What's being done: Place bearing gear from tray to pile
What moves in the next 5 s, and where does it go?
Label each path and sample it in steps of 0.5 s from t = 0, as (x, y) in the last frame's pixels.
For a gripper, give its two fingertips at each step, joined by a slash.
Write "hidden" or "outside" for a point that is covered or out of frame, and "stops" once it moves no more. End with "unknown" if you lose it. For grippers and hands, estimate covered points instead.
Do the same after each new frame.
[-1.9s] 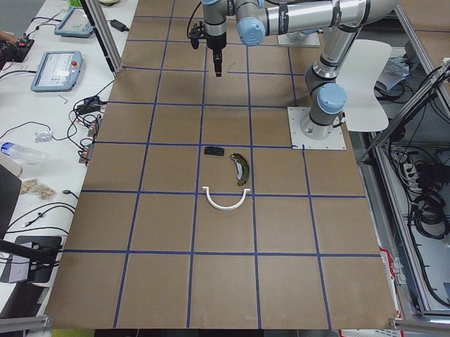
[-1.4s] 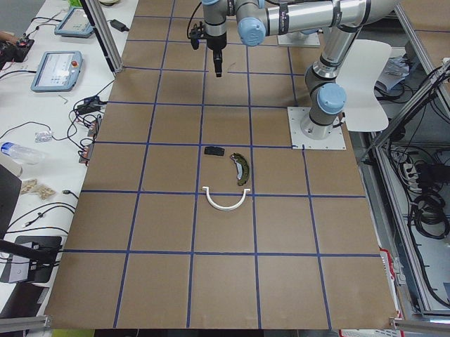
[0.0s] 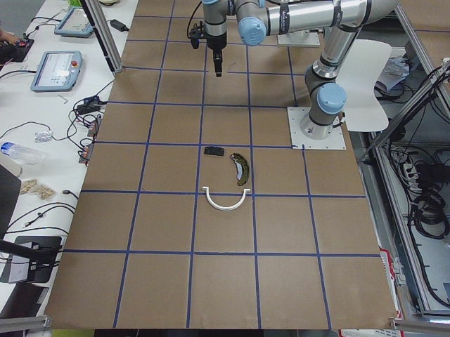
robot's right gripper: outside outside outside outside outside outside outside outside outside (202, 34)/(202, 33) (212, 68)/(212, 66)

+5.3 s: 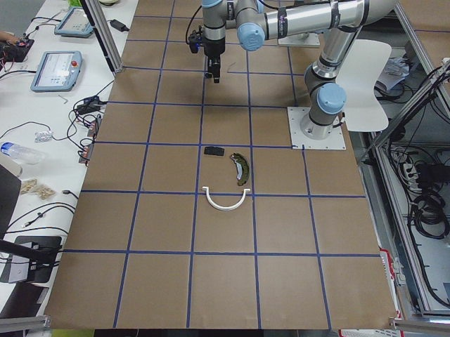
small black bearing gear: (207, 75) (206, 75) (205, 75) (204, 74) (204, 74) (204, 74) (204, 74) (203, 73) (200, 77) (196, 99) (192, 121)
robot's left gripper: (217, 83)/(217, 70) (217, 83)/(217, 70) (212, 79)/(212, 65) (207, 71)/(210, 59) (205, 73)/(209, 62) (201, 79)/(205, 68) (201, 81)/(205, 73) (204, 78)/(205, 76) (199, 74)/(200, 72) (186, 88)/(187, 86) (188, 118)/(188, 116)
robot's right gripper: (212, 77)/(212, 75) (203, 52)/(205, 44) (202, 6)/outside outside outside outside outside outside stops

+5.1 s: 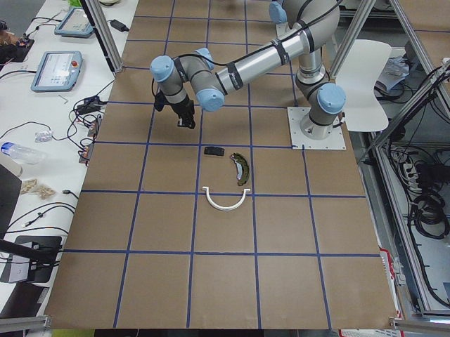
small black bearing gear: (191, 126) (196, 138) (200, 149) (203, 158) (203, 160) (203, 161) (204, 162) (208, 163) (212, 163) stops
small black bearing gear: hidden hidden hidden hidden (201, 36) (201, 46) (202, 57) (202, 63) (202, 69) stops
robot's left gripper: (192, 127)/(193, 124) (204, 152)/(204, 149) (206, 158)/(207, 156) (205, 159)/(206, 157) (205, 161)/(206, 158) (205, 162)/(206, 159) (206, 163)/(207, 160) (209, 163)/(210, 160) (216, 163)/(216, 160) (216, 164)/(217, 161) (214, 167)/(216, 156)
robot's right gripper: outside outside outside (205, 1)/outside (201, 33)/(202, 31) (203, 54)/(204, 52) (203, 60)/(204, 58) (202, 64)/(203, 61) (199, 66)/(201, 60) (187, 35)/(190, 26) (194, 1)/outside

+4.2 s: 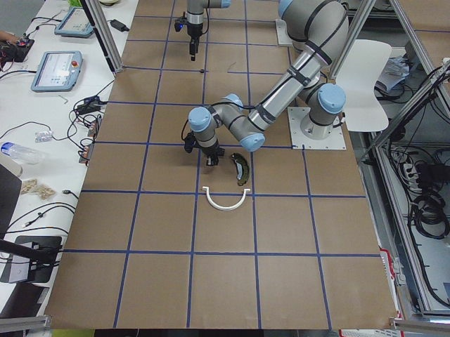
small black bearing gear: (202, 71) (202, 71) (202, 71) (202, 71) (202, 71) (202, 71) (202, 71) (202, 71) (202, 71) (198, 74) (194, 77)
robot's left gripper: (216, 163)/(217, 161) (216, 164)/(217, 160) (212, 167)/(214, 154) (195, 149)/(196, 133) (187, 108)/(188, 93) (188, 83)/(191, 69) (194, 74)/(199, 61) (198, 75)/(203, 64) (202, 74)/(205, 67) stops
robot's right gripper: (195, 61)/(197, 53) (187, 21)/(190, 13) outside outside outside outside outside outside stops

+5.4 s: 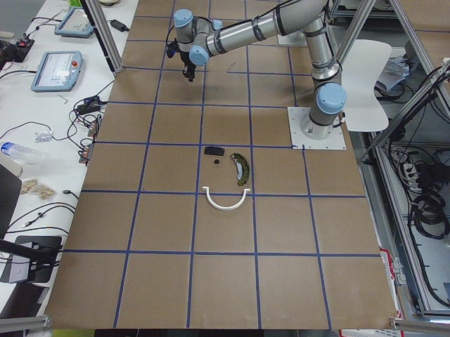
small black bearing gear: (191, 79) (190, 117) (190, 153) (199, 160) (207, 167) (212, 167) stops
robot's left gripper: (192, 81)/(194, 79) (183, 116)/(184, 112) (194, 158)/(195, 154) (208, 169)/(209, 164) (213, 167)/(214, 163) (217, 166)/(218, 162) (217, 167)/(218, 162) (216, 167)/(217, 162) (213, 170)/(216, 156) (201, 155)/(204, 137) (193, 112)/(195, 95)

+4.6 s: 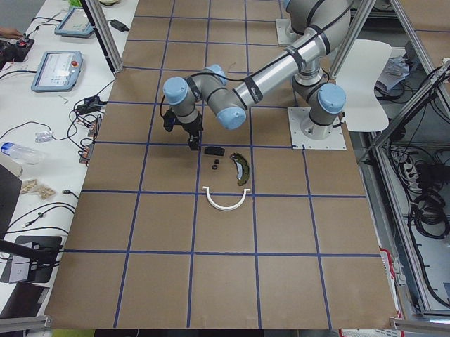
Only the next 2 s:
robot's left gripper: (200, 149)/(202, 131) (192, 105)/(194, 88) (198, 69)/(200, 55) (212, 60)/(213, 45) (219, 65)/(220, 50)

